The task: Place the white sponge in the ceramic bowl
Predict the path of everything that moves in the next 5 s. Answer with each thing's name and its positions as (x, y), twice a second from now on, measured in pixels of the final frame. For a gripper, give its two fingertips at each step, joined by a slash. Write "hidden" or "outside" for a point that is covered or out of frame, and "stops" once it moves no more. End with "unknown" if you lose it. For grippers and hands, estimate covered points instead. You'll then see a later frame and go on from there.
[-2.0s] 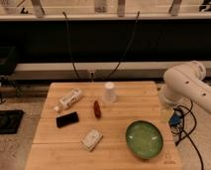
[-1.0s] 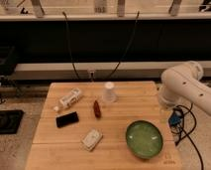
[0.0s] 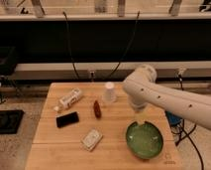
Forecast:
robot's right gripper: (140, 125)/(130, 102) (132, 127)/(120, 107) (127, 131)/(113, 112) (122, 134)/(107, 117) (116, 134)/(100, 119) (113, 136)/(96, 122) (110, 138)/(92, 125) (108, 139)/(89, 128) (108, 139)/(88, 129) (108, 139)/(88, 130) (108, 139)/(88, 131)

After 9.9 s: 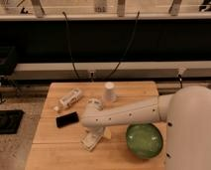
white sponge: (92, 140) (92, 140) (92, 140) (92, 140) (92, 140) (93, 140) (97, 138) (101, 136) (106, 133) (112, 131) (121, 130)
robot's right gripper: (108, 139)/(88, 133) (108, 139)/(88, 133) (108, 139)/(88, 133) (108, 140)/(88, 134) (106, 139)/(89, 134) (103, 138)/(93, 135) (102, 133)/(101, 133) (107, 130)/(105, 130) (112, 128)/(111, 127) (117, 126)/(115, 125) (125, 125)/(124, 124)

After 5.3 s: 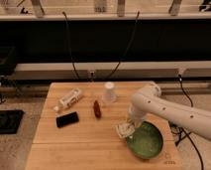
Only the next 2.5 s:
white sponge: (126, 130) (131, 131) (134, 131) (133, 130) (133, 131) (134, 134)
robot's right gripper: (131, 126)/(129, 125) (138, 127)/(136, 126) (139, 128)/(137, 127) (146, 132)/(131, 123) (149, 134)/(128, 120) (149, 134)/(128, 120)

